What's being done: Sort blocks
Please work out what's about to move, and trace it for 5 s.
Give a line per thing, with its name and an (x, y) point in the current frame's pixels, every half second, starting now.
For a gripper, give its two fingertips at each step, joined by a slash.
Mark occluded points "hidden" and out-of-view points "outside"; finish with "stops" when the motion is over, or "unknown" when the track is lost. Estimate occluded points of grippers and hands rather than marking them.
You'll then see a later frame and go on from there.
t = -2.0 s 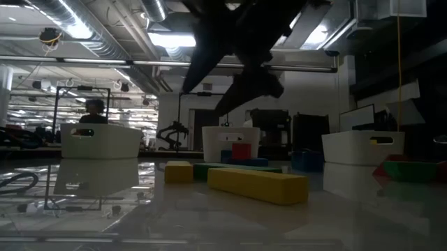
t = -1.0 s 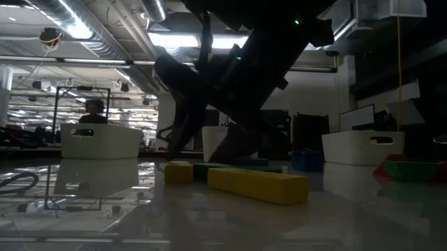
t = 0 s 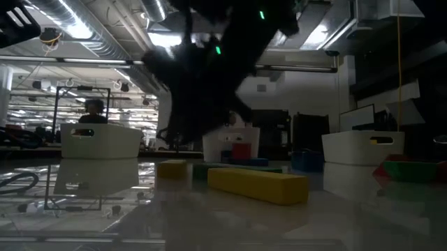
short yellow block: (172, 169) (172, 169) (172, 169) (171, 169) (173, 169) (179, 169) (187, 163) (209, 142) (246, 121) (307, 102) (344, 111)
robot's left gripper: outside outside outside outside outside outside outside outside (10, 33)/outside (147, 58)/(136, 44) (205, 84)/(204, 75)
robot's right gripper: (168, 138)/(181, 141) (148, 102)/(160, 107) (143, 100)/(160, 110) (155, 125)/(184, 137) (156, 144)/(185, 153) (161, 151)/(190, 157) (165, 163)/(189, 166) (175, 155)/(189, 156) (228, 118)/(236, 118) (299, 107)/(303, 103) (337, 117)/(341, 113)

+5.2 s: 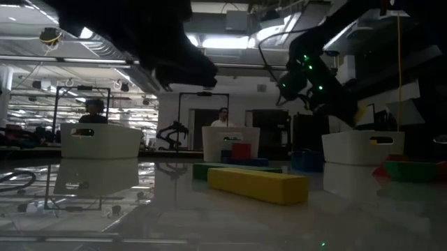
long green block: (236, 174) (236, 174) (236, 174) (236, 174) (237, 174) (238, 174) (240, 174) (243, 174) (247, 174) (248, 174) (249, 170)
robot's left gripper: (214, 83)/(214, 73) (222, 118)/(215, 114) (221, 120)/(208, 116) (227, 139)/(210, 138) (234, 129)/(219, 128) (236, 130)/(221, 129) (227, 165)/(206, 174) (238, 153)/(219, 160) (236, 162)/(221, 167) (232, 175)/(217, 180) (231, 174)/(222, 176)
robot's right gripper: (352, 123)/(355, 118) (356, 130)/(360, 125) (355, 132)/(362, 122) (329, 120)/(338, 112) (285, 95)/(295, 91) (274, 85)/(283, 82) (263, 76)/(271, 74) (256, 68)/(264, 69) (254, 67)/(261, 68) (252, 63)/(258, 64) (293, 35)/(297, 35)

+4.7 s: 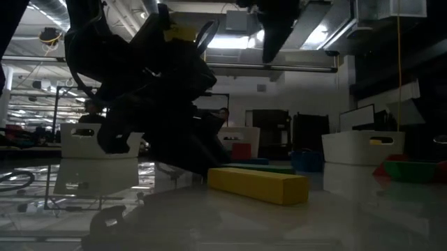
long green block: (248, 174) (249, 168) (281, 124) (309, 84) (325, 56) (326, 54) (328, 51) (330, 45) (330, 38) hidden hidden
robot's left gripper: (230, 176)/(219, 179) (232, 168)/(223, 170) (251, 141)/(245, 138) (285, 93)/(282, 87) (304, 63)/(303, 57) (305, 60)/(306, 56) (304, 62)/(305, 60) (305, 59)/(305, 60) (301, 69)/(302, 70) (290, 94)/(291, 90) (291, 92)/(294, 85)
robot's right gripper: (263, 59)/(267, 59) (313, 16)/(318, 18) (307, 31)/(308, 55) (306, 26)/(301, 62) (297, 11)/(301, 55) (306, 20)/(316, 65) (317, 14)/(326, 62) (321, 36)/(324, 48) (342, 18)/(344, 32) (414, 47)/(413, 59) outside

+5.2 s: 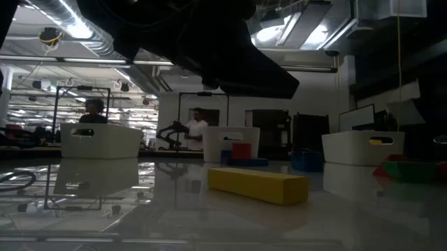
robot's left gripper: (291, 93)/(294, 86) (277, 94)/(287, 92) (278, 96)/(291, 82) (297, 64)/(310, 49) (261, 65)/(270, 54) (197, 64)/(204, 56) (182, 86)/(187, 82) stops
robot's right gripper: outside outside outside outside outside/(407, 14) (336, 61)/(346, 74) (296, 122)/(310, 130) (296, 145)/(312, 151) (294, 155)/(311, 160) (293, 158)/(309, 163) (287, 158)/(303, 162)

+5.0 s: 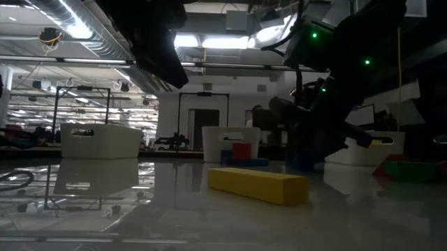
blue block: (300, 160) (300, 160) (300, 160) (298, 157) (287, 142) (275, 127) (264, 113) (251, 101) hidden hidden hidden
robot's left gripper: (181, 87)/(186, 83) (181, 87)/(185, 83) (181, 87)/(186, 83) (181, 87)/(186, 83) (181, 87)/(185, 83) (179, 88)/(183, 85) (175, 89)/(180, 84) (175, 84)/(180, 77) (195, 73)/(196, 64) (235, 96)/(221, 89) (251, 134)/(226, 137)
robot's right gripper: (287, 158)/(303, 162) (284, 149)/(299, 154) (283, 147)/(299, 152) (284, 155)/(300, 159) (283, 157)/(296, 160) (282, 151)/(294, 154) (251, 100)/(261, 104) (241, 94)/(249, 98) (238, 95)/(251, 102) (223, 89)/(235, 102) (230, 93)/(240, 109)

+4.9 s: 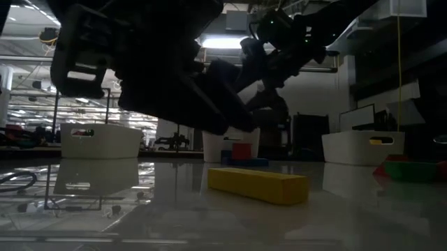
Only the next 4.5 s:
long yellow block: (258, 185) (256, 186) (254, 182) (236, 78) (227, 29) (225, 17) (223, 5) (222, 2) stops
robot's left gripper: (250, 125)/(225, 127) (249, 177)/(221, 187) (241, 178)/(230, 182) (223, 83)/(216, 78) (221, 23)/(217, 15) (228, 8)/outside (231, 1)/outside (231, 1)/outside outside outside
robot's right gripper: (228, 90)/(237, 107) (230, 92)/(240, 109) (220, 74)/(226, 93) (237, 27)/(234, 44) (259, 17)/(256, 13) outside outside outside outside outside

